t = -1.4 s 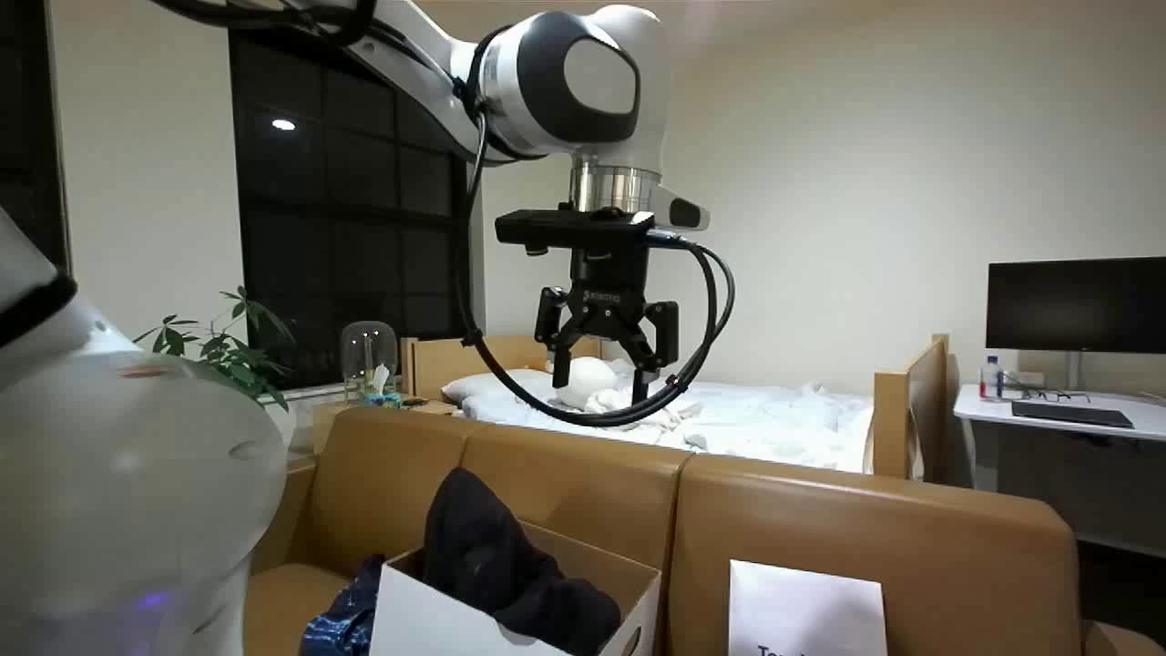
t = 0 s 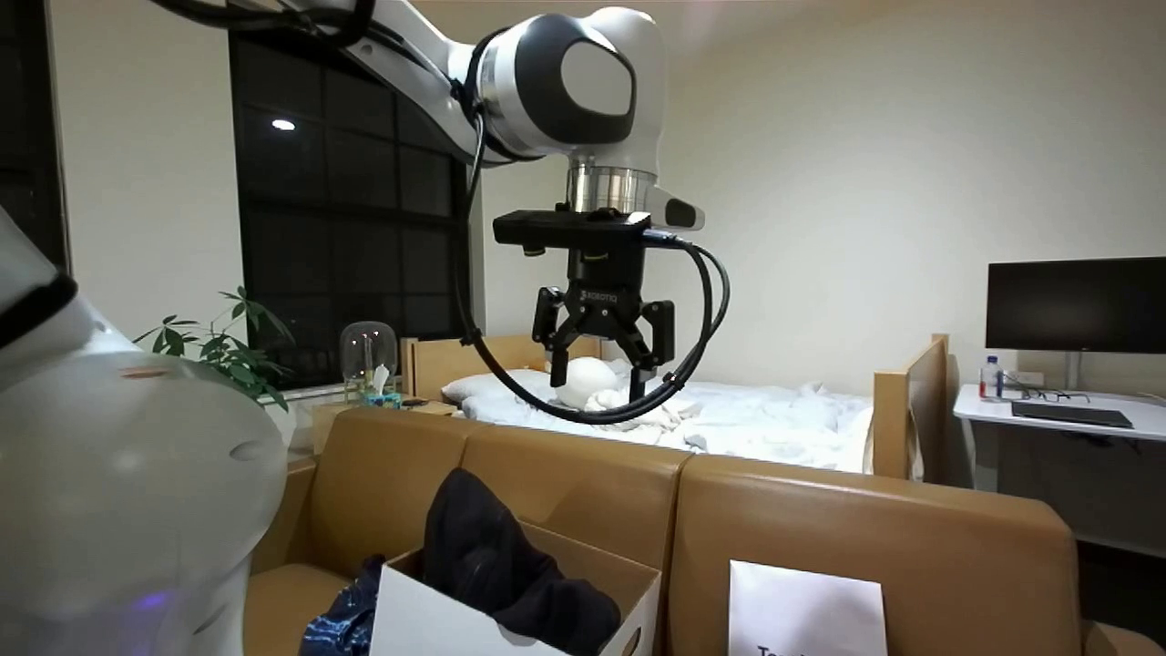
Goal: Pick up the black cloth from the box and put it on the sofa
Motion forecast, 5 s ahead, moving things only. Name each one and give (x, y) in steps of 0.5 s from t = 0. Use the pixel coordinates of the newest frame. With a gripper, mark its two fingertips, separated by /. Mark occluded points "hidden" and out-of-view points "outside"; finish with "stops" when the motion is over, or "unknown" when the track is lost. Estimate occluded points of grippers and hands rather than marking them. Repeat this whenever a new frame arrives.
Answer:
black cloth: (512, 572) (512, 572) (512, 572) (512, 572) (512, 572) (512, 577) (512, 581) (508, 577) (507, 567) (525, 541) (555, 509)
gripper: (634, 405)/(563, 388) (588, 384)/(530, 380) (544, 395)/(496, 392) (540, 397)/(491, 396) (525, 461)/(479, 457) (507, 554)/(460, 547) (508, 554)/(475, 551) (482, 546)/(472, 544) (486, 508)/(482, 507) (505, 434)/(501, 434) (557, 365)/(552, 365)

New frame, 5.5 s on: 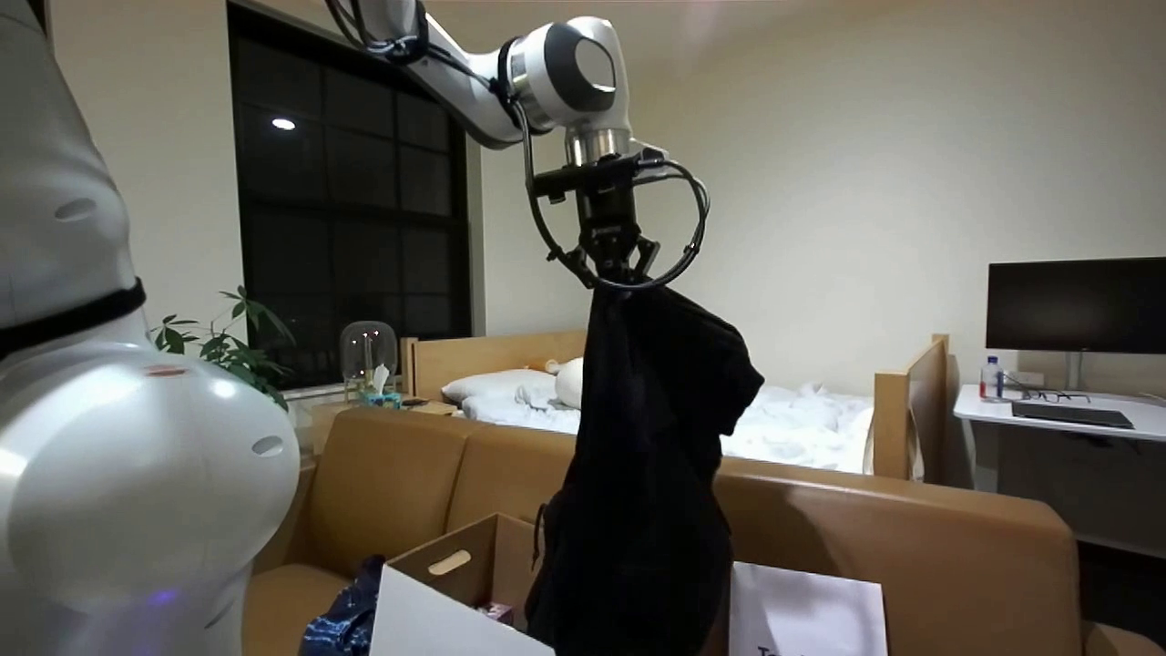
black cloth: (641, 477) (628, 488) (750, 431) (882, 372) (968, 372) (857, 491) (866, 537) (875, 583) (873, 632) (881, 654) (871, 654)
gripper: (622, 317)/(617, 318) (622, 330)/(617, 330) (728, 250)/(723, 250) (857, 129)/(851, 130) (914, 122)/(908, 123) (869, 301)/(866, 298) (877, 424)/(874, 421) (872, 448)/(870, 445) (849, 536)/(847, 533) outside outside

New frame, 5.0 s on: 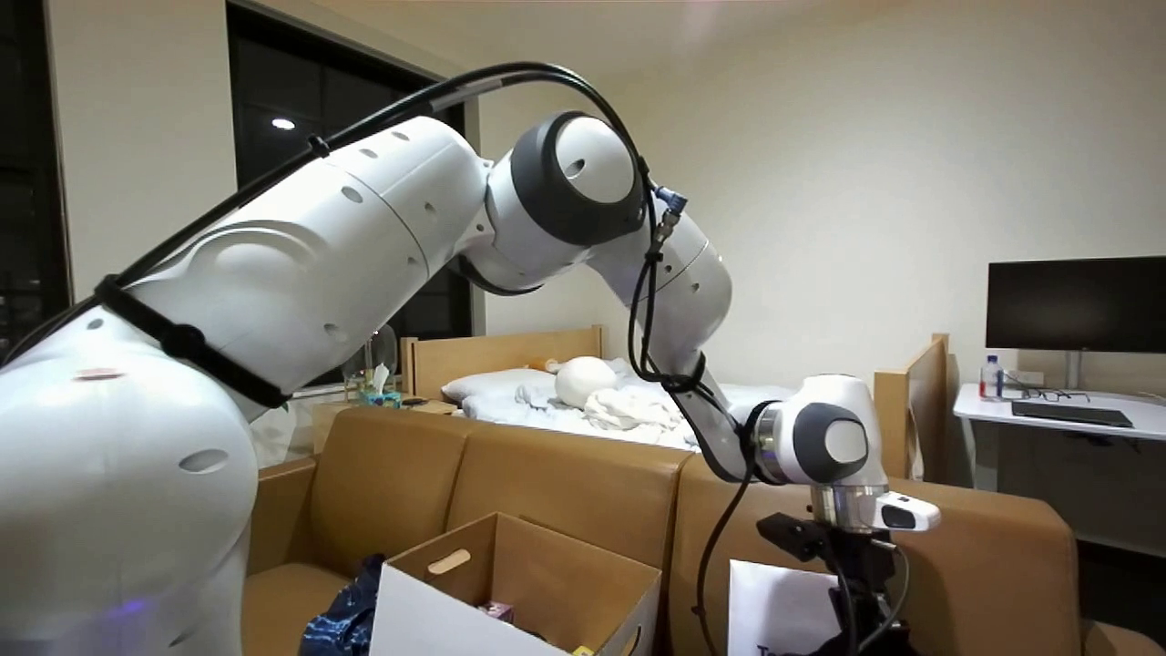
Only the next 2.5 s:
gripper: outside outside outside outside outside/(886, 642) (977, 542)/(881, 537)

